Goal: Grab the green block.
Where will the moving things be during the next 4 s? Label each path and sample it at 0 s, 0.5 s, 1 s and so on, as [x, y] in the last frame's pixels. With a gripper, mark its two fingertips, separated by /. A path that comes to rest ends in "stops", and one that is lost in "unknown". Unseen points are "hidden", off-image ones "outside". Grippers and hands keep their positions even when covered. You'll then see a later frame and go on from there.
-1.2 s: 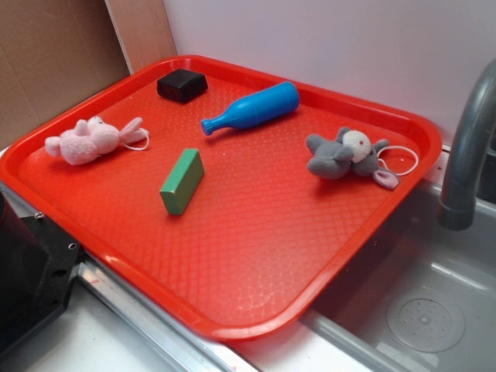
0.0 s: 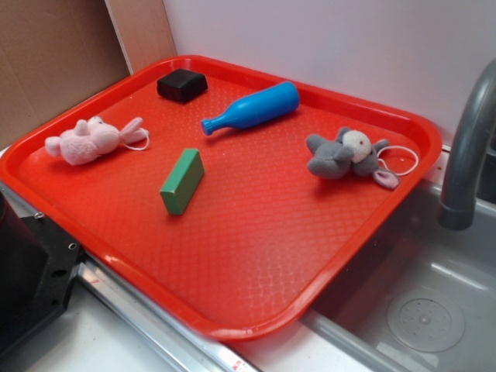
green block: [182, 181] [182, 181] [182, 181] [180, 182] [175, 182] [164, 162] [138, 93] hidden hidden
robot's right gripper: outside [154, 100]/[217, 113] [151, 120]/[202, 135] [157, 142]/[208, 154] [158, 171]/[205, 186] [167, 178]/[197, 189] [152, 96]/[176, 104] outside outside

